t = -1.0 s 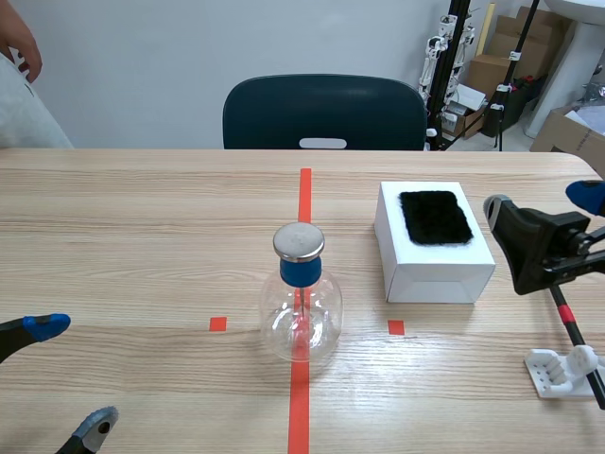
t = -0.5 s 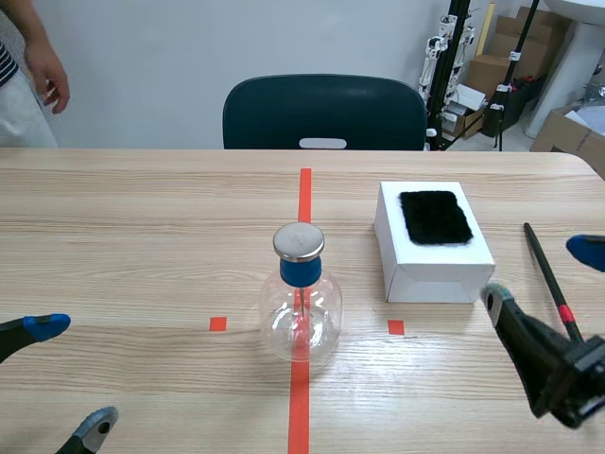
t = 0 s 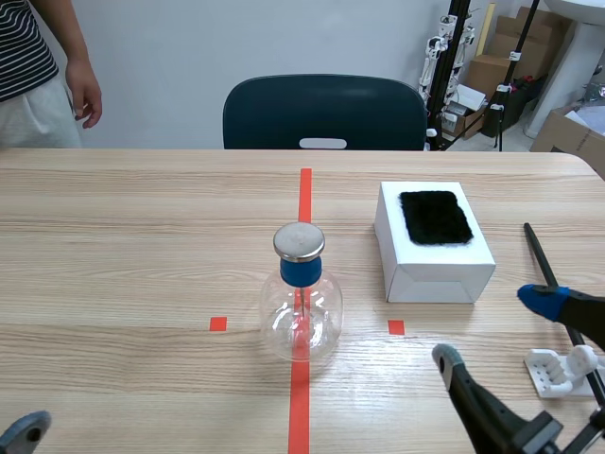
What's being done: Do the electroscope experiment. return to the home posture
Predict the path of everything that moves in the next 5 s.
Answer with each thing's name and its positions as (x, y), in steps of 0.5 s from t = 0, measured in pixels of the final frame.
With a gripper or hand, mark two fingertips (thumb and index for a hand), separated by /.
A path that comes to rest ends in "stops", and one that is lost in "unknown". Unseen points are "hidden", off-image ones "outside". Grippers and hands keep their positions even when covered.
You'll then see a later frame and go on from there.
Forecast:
left gripper: (0, 319)/(47, 415) (0, 312)/(42, 421) (1, 272)/(70, 395) (21, 235)/(95, 365) (18, 181)/(105, 298) (12, 180)/(102, 293) (12, 180)/(102, 292) (15, 183)/(105, 295) (28, 201)/(114, 312) stops
right gripper: (519, 293)/(438, 350) (478, 253)/(395, 337) (444, 215)/(358, 307) (464, 226)/(374, 292) (507, 259)/(414, 324) (514, 268)/(423, 331) (513, 263)/(423, 327) stops
human hand: (78, 117)/(85, 127) (97, 115)/(106, 129) (85, 114)/(95, 128) (55, 121)/(68, 134) (13, 122)/(22, 131) (0, 129)/(0, 140) outside outside outside outside outside

